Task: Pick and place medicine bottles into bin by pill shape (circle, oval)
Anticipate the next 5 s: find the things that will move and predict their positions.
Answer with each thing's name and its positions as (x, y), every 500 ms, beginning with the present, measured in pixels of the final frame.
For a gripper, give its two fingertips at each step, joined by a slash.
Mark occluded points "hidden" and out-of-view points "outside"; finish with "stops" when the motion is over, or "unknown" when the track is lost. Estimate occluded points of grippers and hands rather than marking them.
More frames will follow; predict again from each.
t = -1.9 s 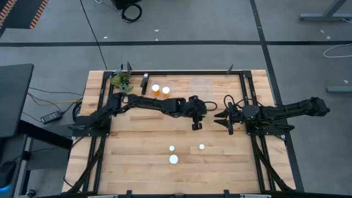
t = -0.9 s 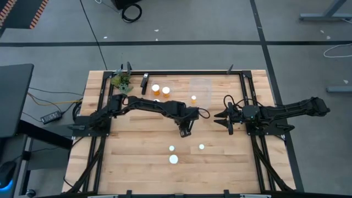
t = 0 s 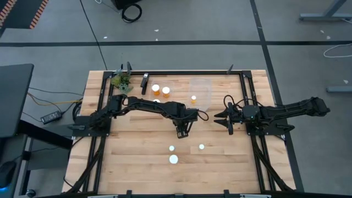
robot's left gripper: (182, 123)/(184, 128) (174, 121)/(174, 128) (174, 121)/(173, 125) (166, 121)/(165, 123) (172, 112)/(172, 114) (175, 109)/(175, 109) (173, 104)/(173, 104) (159, 100)/(159, 100) (150, 99)/(150, 99) (148, 104)/(148, 105) (144, 103)/(144, 103)
robot's right gripper: (214, 121)/(214, 116) (214, 121)/(214, 116) (214, 121)/(214, 116) (214, 121)/(214, 116) (214, 121)/(214, 116) (213, 118)/(213, 113) (216, 116)/(215, 111) (201, 114)/(200, 108) (184, 116)/(184, 110) (179, 118)/(179, 112) (173, 113)/(173, 107)

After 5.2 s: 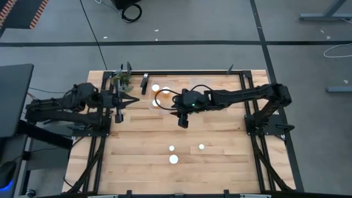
robot's left gripper: (139, 100)/(139, 100) (124, 99)/(124, 99) stops
robot's right gripper: (171, 114)/(172, 108) (173, 119)/(174, 113) (177, 123)/(178, 115) (179, 124)/(180, 117) (181, 128)/(181, 120) (183, 128)/(183, 121) (183, 127)/(183, 122) (182, 124)/(183, 120) (181, 115)/(181, 110) (184, 99)/(185, 95) (188, 88)/(190, 83)

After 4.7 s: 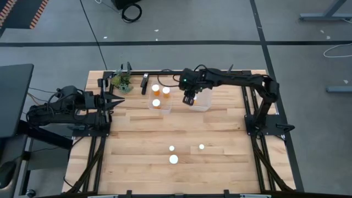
robot's right gripper: (185, 94)/(186, 90) (190, 85)/(192, 81) (195, 85)/(198, 81) (199, 87)/(202, 84) (202, 89)/(204, 85) (201, 90)/(205, 85) (195, 87)/(199, 82) (185, 92)/(188, 86) (180, 103)/(182, 96) (180, 125)/(180, 118) (187, 144)/(186, 136)

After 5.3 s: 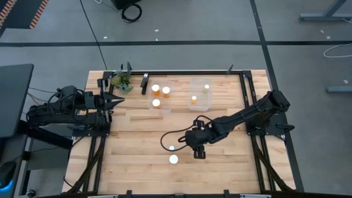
robot's right gripper: (191, 147)/(191, 139) (196, 146)/(197, 138) (198, 152)/(199, 142) (199, 152)/(199, 143) (199, 152)/(199, 143) (201, 151)/(202, 142) (201, 150)/(201, 142) (200, 147)/(201, 142) (198, 141)/(199, 136) (197, 132)/(197, 127) (195, 122)/(196, 117)

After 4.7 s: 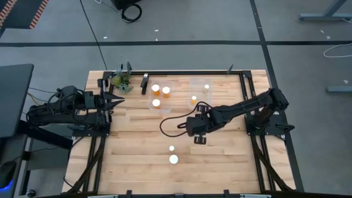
robot's right gripper: (195, 129)/(195, 123) (196, 118)/(197, 113) (200, 108)/(201, 103) (202, 100)/(203, 95) (201, 96)/(203, 92) (199, 95)/(201, 90) (201, 96)/(203, 92) (201, 102)/(203, 98) stops

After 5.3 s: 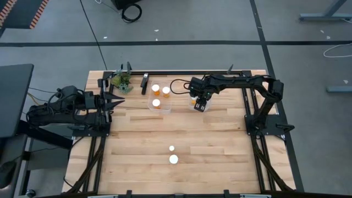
robot's right gripper: (199, 103)/(201, 99) (199, 103)/(201, 99) (199, 104)/(201, 98) (197, 103)/(200, 98) (197, 102)/(200, 96) (197, 102)/(200, 96) (197, 102)/(200, 95) (194, 99)/(197, 93) (182, 99)/(185, 92) (174, 113)/(175, 105) (166, 134)/(167, 126)

